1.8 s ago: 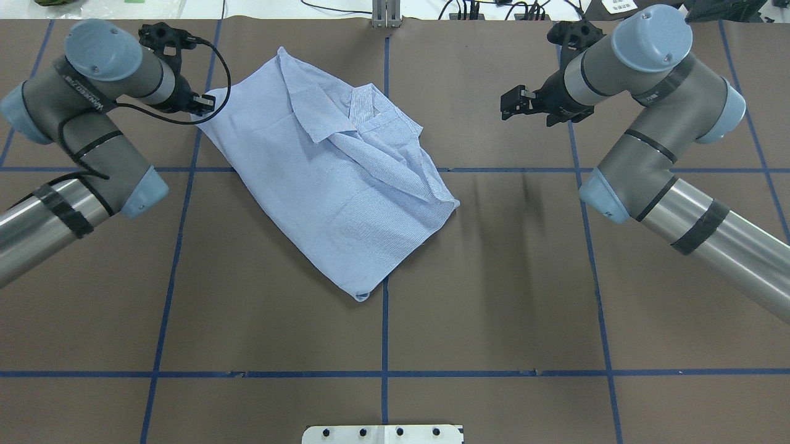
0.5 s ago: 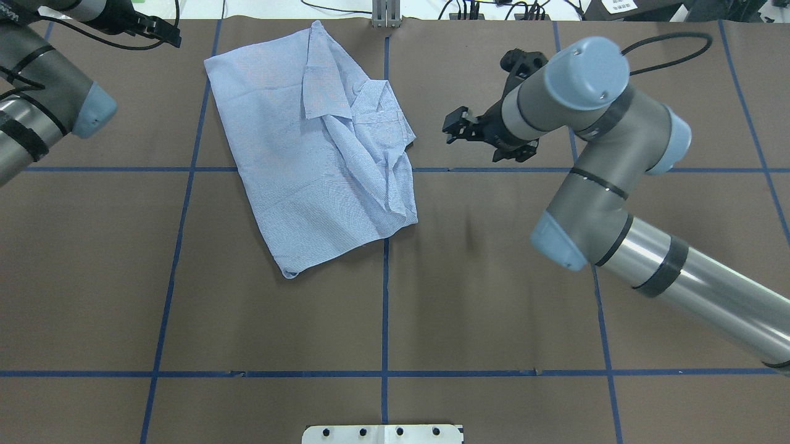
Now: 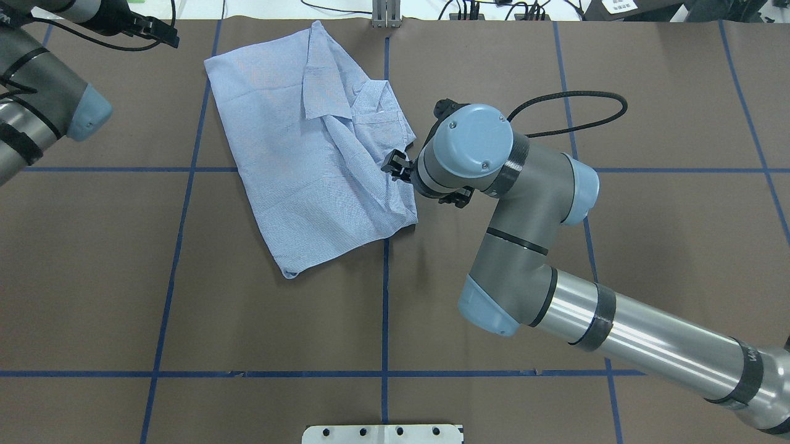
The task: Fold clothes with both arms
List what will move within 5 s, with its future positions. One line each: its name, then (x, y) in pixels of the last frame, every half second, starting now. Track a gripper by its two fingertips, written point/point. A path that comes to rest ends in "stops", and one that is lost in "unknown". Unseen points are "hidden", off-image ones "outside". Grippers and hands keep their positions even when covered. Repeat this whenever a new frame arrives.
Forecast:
light blue striped shirt: (311, 150) (311, 150) (311, 150) (311, 150) (313, 153) (324, 165) (347, 194) (350, 205) (354, 208) stops
robot's left gripper: (136, 31)/(177, 43) (139, 33)/(180, 44) (141, 37)/(182, 47) (143, 39)/(184, 48) (144, 40)/(185, 49) (148, 43)/(189, 52) (150, 42)/(191, 51) (161, 44)/(202, 50) (172, 69)/(211, 74) stops
robot's right gripper: (397, 177)/(440, 197) (389, 188)/(429, 209) (388, 190)/(427, 209) (382, 203)/(417, 219) (388, 214)/(405, 222) (419, 223)/(421, 225) (430, 262)/(432, 263) (418, 290)/(422, 292) (411, 259)/(448, 269) (397, 208)/(447, 208) (394, 229)/(438, 210)

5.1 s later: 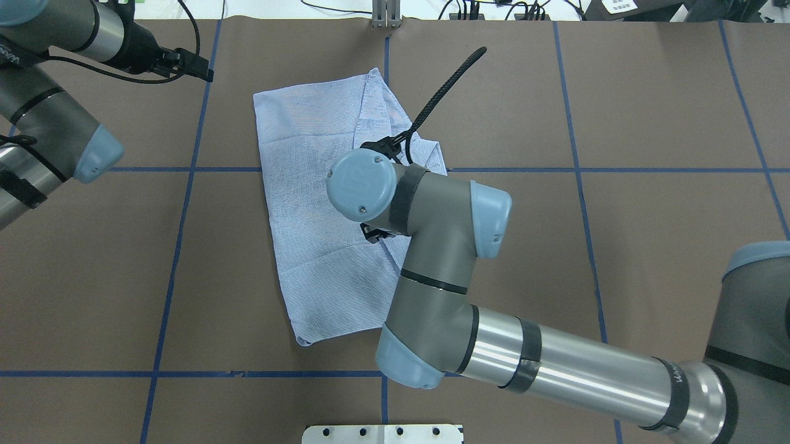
robot's left gripper: (172, 72)/(212, 77) (171, 74)/(211, 79) (171, 74)/(210, 80) (172, 75)/(211, 81) (174, 74)/(213, 80) (175, 74)/(214, 79) (177, 76)/(216, 81) (177, 103)/(217, 102) (218, 199)/(257, 190) (268, 288)/(313, 276) (281, 321)/(325, 307)
robot's right gripper: (393, 231)/(436, 210) (383, 238)/(420, 213) (386, 248)/(421, 222) (393, 248)/(427, 221) (413, 226)/(445, 197) (499, 204)/(533, 172) (493, 198)/(534, 172) (447, 190)/(496, 183) (452, 198)/(502, 197) (451, 202)/(501, 201) (450, 204)/(499, 203)

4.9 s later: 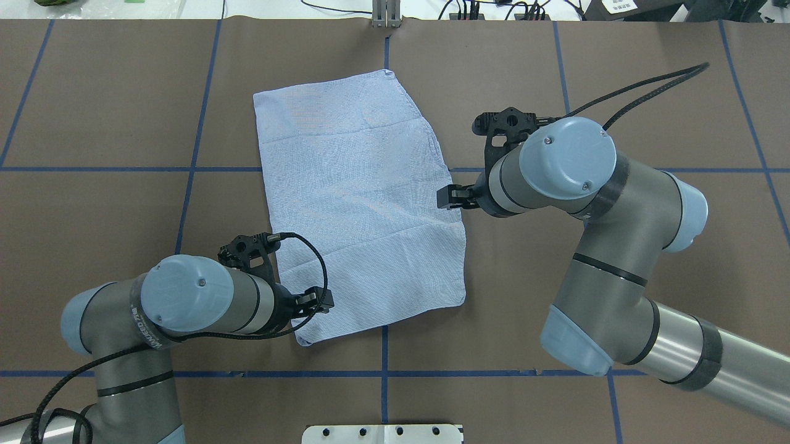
robot's left gripper: (280, 320)/(325, 306) (284, 323)/(321, 309) (289, 330)/(326, 316) (292, 327)/(327, 313) (295, 328)/(329, 314) (306, 328)/(329, 319) (320, 324)/(321, 324) stops
robot's right gripper: (450, 204)/(499, 203) (449, 205)/(499, 204) (449, 206)/(498, 205) (449, 206)/(498, 205) (448, 207)/(498, 206) (447, 209)/(497, 208) (445, 225)/(492, 240) (428, 287)/(469, 314) (426, 298)/(462, 327) (418, 287)/(452, 317) (414, 286)/(445, 314)

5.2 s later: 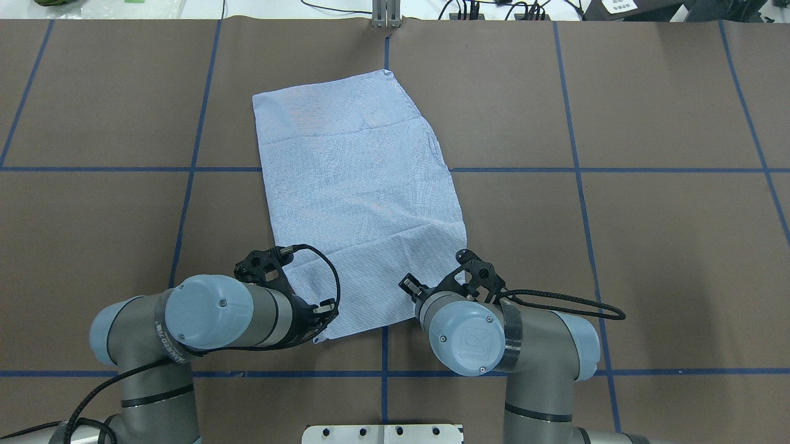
light blue striped shirt: (358, 208) (358, 208) (359, 208) (371, 237) (380, 263) (373, 251) (372, 240) (372, 230) (372, 219) (373, 215) (374, 212)
robot's left gripper: (323, 322)/(323, 322) (323, 323)/(324, 323) (328, 322)/(329, 321) (342, 335)/(343, 335) (326, 335)/(326, 335) (309, 249)/(310, 249) (311, 189)/(311, 189) (312, 164)/(313, 164) (311, 157)/(312, 156) (294, 141)/(311, 139) (217, 106)/(259, 110)
robot's right gripper: (414, 288)/(439, 311) (422, 296)/(425, 299) (423, 287)/(425, 288) (429, 317)/(430, 319) (448, 338)/(450, 340) (417, 263)/(419, 264) (413, 194)/(415, 195) (404, 166)/(406, 167) (410, 164)/(411, 165) (405, 151)/(425, 158) (436, 101)/(481, 113)

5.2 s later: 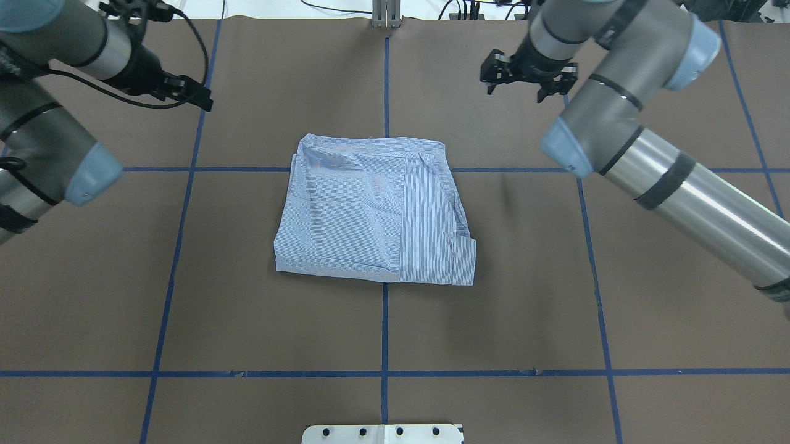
robot's left gripper: (162, 95)/(204, 106) (13, 91)/(52, 115) outside outside outside outside stops
robot's right gripper: (496, 90)/(542, 97) (656, 80)/(701, 77) (783, 114)/outside outside outside outside outside stops

